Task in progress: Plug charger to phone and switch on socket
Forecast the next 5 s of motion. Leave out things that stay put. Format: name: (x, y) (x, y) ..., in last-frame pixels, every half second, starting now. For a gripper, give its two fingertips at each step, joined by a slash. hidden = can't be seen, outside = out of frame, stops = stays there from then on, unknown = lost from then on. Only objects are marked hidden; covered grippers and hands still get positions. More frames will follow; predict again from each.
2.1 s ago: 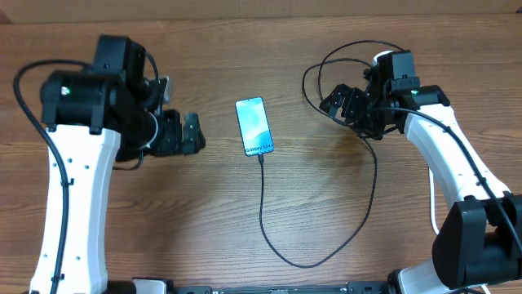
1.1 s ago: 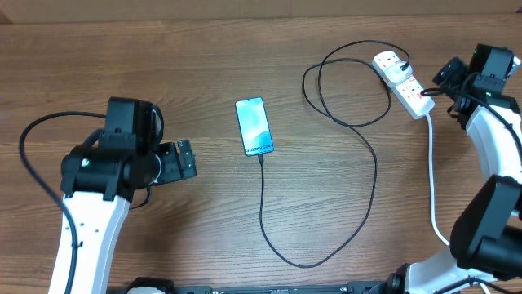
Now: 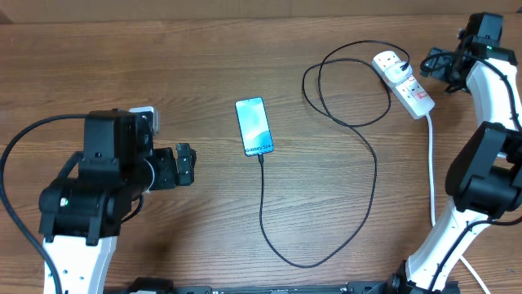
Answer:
robot's right gripper: (429, 70)/(466, 82) (421, 71)/(453, 88) (416, 78)/(447, 96) (413, 78)/(444, 95) (414, 79)/(444, 97) (413, 79)/(442, 97) (410, 81)/(439, 100) (415, 78)/(444, 98) (440, 55)/(469, 78) (423, 75)/(450, 97) (415, 77)/(441, 99)

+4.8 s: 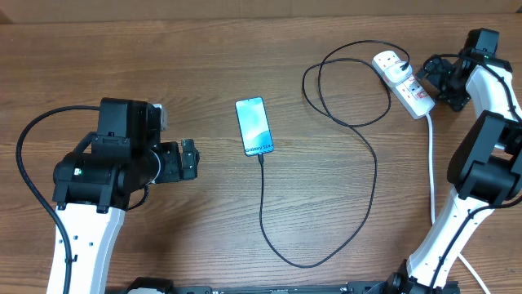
robot's right gripper: (420, 76)/(446, 98) (414, 77)/(440, 99) (414, 80)/(440, 101) (413, 81)/(440, 102) (411, 80)/(438, 101) (411, 80)/(438, 101) (409, 82)/(436, 103) (407, 92)/(435, 114) (451, 60)/(484, 91) (470, 84)/(507, 119) (483, 132)/outside

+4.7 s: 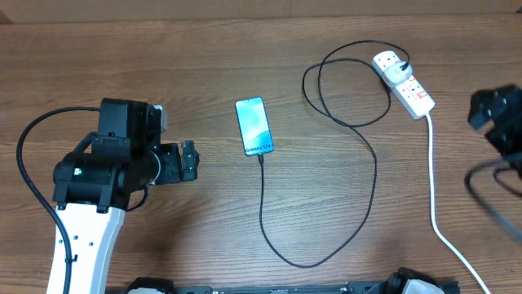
robot's right gripper: (478, 105)/(518, 141) (469, 143)/(511, 177) (441, 177)/(481, 211) (427, 189)/(465, 224) (426, 190)/(466, 223) (407, 186)/(453, 199) (380, 188)/(422, 188) (373, 188)/(413, 185) (365, 172)/(408, 162) (362, 166)/(406, 155) (364, 169)/(407, 161)

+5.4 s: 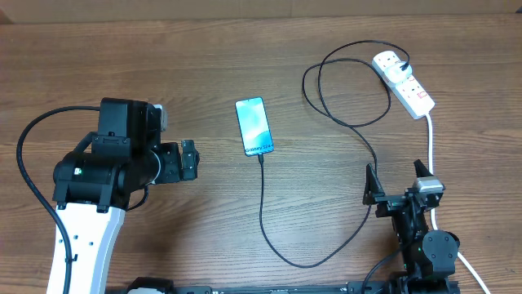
robot's left gripper: (149, 164)/(194, 158) (149, 164)/(194, 158) (149, 164)/(194, 158) (149, 164)/(194, 158) (149, 164)/(194, 158) (149, 164)/(194, 158) (149, 164)/(194, 158) (149, 164)/(194, 158) (149, 162)/(194, 157) (150, 165)/(192, 162) (147, 171)/(190, 174)

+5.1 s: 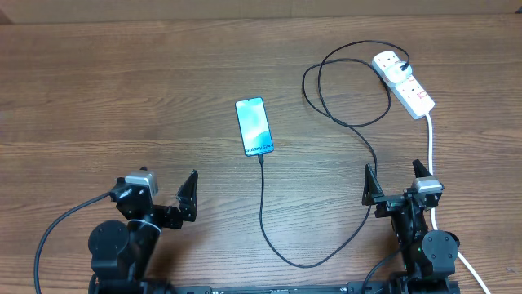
robot's left gripper: (149, 169)/(192, 174) (153, 172)/(195, 177) (147, 169)/(190, 174) (137, 167)/(181, 167) (126, 176)/(170, 170) stops

